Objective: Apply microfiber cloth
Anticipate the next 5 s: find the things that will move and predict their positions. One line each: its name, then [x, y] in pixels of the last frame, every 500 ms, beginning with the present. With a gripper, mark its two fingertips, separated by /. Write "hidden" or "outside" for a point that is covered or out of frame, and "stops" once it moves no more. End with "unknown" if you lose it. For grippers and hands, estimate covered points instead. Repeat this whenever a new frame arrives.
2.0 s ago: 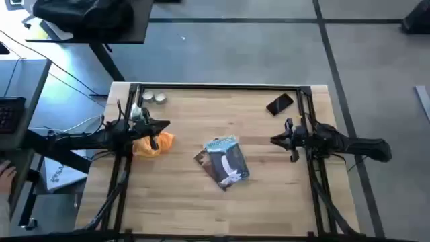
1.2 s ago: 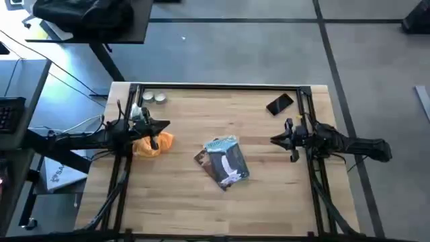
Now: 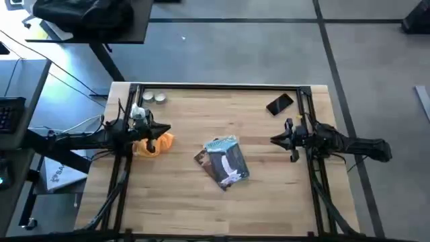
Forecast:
orange microfiber cloth: [152, 142] [152, 142] [152, 142] [152, 142] [152, 142] [152, 142] [152, 142] [152, 142] [162, 142] [186, 139] [205, 127]
left gripper: [171, 127]/[171, 125] [165, 141]/[165, 139] [166, 162]/[167, 160] [167, 184]/[168, 182] [152, 163]/[147, 164] [150, 147]/[140, 149] [152, 141]/[143, 143] [152, 140]/[146, 141] [166, 145]/[163, 144] [189, 144]/[187, 142] [201, 127]/[200, 125]
right gripper: [271, 138]/[271, 141] [271, 138]/[271, 141] [272, 136]/[272, 138] [273, 133]/[273, 135] [273, 134]/[273, 137] [273, 137]/[273, 140] [262, 141]/[262, 144] [244, 143]/[244, 148] [235, 145]/[236, 150] [232, 145]/[232, 149] [229, 138]/[229, 142]

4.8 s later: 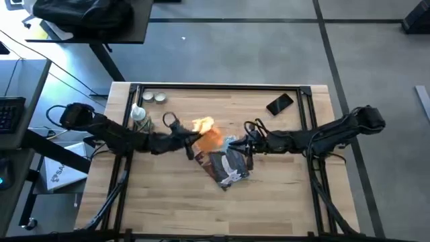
orange microfiber cloth: [207, 134] [201, 116] [200, 120] stops
smartphone with pink back: [279, 104] [279, 104] [279, 104] hidden [279, 104] [279, 104] [275, 109] [265, 116] [253, 119] [241, 116] [236, 115]
left gripper: [203, 135]/[202, 133] [199, 116]/[198, 114] [199, 126]/[195, 122] [190, 132]/[187, 127] [192, 138]/[190, 133] [191, 148]/[190, 143] [189, 156]/[188, 152] [199, 151]/[198, 148] [211, 138]/[211, 136] [214, 126]/[213, 124] [214, 122]/[212, 119]
right gripper: [228, 143]/[228, 147] [230, 131]/[230, 134] [232, 118]/[232, 121] [256, 100]/[255, 105] [267, 100]/[271, 109] [275, 101]/[280, 111] [273, 107]/[278, 116] [264, 113]/[268, 122] [252, 115]/[257, 125] [241, 113]/[246, 122] [235, 111]/[240, 120]

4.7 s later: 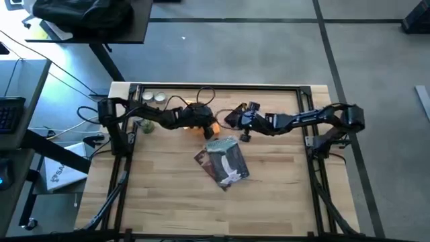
orange microfiber cloth: [200, 120] [200, 121] [200, 122] [198, 123] [193, 126] [189, 128] stops
smartphone with pink back: [236, 115] [235, 115] [234, 115] [232, 117] [226, 122] stops
left gripper: [215, 122]/[214, 119] [213, 121]/[211, 119] [211, 121]/[209, 119] [208, 122]/[206, 120] [202, 125]/[200, 123] stops
right gripper: [236, 112]/[241, 120] [235, 111]/[240, 120] [233, 111]/[238, 120] [231, 112]/[235, 121] [226, 118]/[230, 127] [223, 121]/[226, 131] stops

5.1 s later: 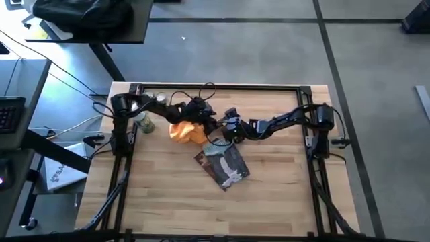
smartphone with pink back: [224, 124] [227, 124] [227, 124] [219, 128] [213, 130] [213, 131] [213, 131] [213, 131] [213, 129] [213, 122] [213, 120]
left gripper: [201, 124]/[200, 122] [207, 122]/[206, 119] [211, 122]/[211, 117] [210, 131]/[209, 122] [210, 132]/[209, 123] [211, 130]/[209, 123] [211, 128]/[210, 123] [211, 127]/[209, 123] [211, 129]/[208, 121] [213, 129]/[209, 120] [217, 129]/[213, 120]
right gripper: [222, 120]/[227, 129] [227, 121]/[228, 128] [229, 122]/[228, 127] [224, 125]/[221, 131] [218, 127]/[214, 133] [218, 127]/[214, 133] [218, 127]/[213, 133] [218, 127]/[213, 133] [219, 126]/[214, 132] [219, 120]/[214, 124] [219, 119]/[214, 123]

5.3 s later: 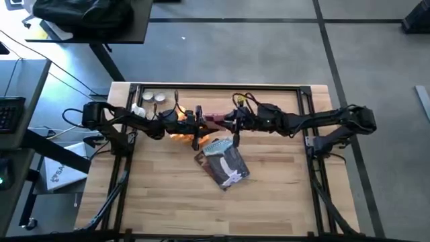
smartphone with pink back: [214, 121] [218, 122] [218, 124] [218, 124] [218, 124] [225, 124] [228, 125] [228, 127] [228, 128] [227, 132] [225, 133]
left gripper: [219, 130]/[215, 121] [219, 130]/[216, 122] [219, 131]/[216, 122] [219, 132]/[216, 122] [217, 132]/[214, 123] [203, 121]/[200, 114] [182, 107]/[178, 101] [160, 95]/[157, 92] [138, 83]/[135, 82] [126, 74]/[123, 74] [146, 87]/[142, 87]
right gripper: [219, 118]/[214, 123] [216, 114]/[216, 121] [216, 116]/[216, 123] [216, 116]/[216, 122] [216, 116]/[216, 122] [219, 118]/[217, 122] [221, 120]/[219, 124] [222, 122]/[220, 125] [222, 123]/[220, 127] [220, 127]/[219, 131] [219, 127]/[219, 132]

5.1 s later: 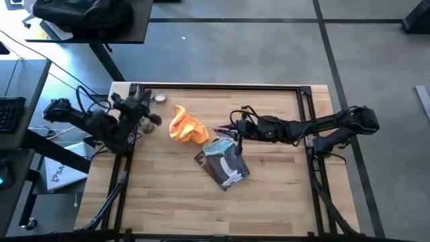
left gripper: [151, 91]/[148, 90] [175, 130]/[174, 128] [153, 91]/[148, 89] [143, 104]/[135, 101] [144, 108]/[135, 105] [145, 113]/[135, 109] [146, 116]/[135, 112] [147, 118]/[135, 115] [147, 120]/[136, 117] [148, 122]/[137, 119] [149, 125]/[138, 122]

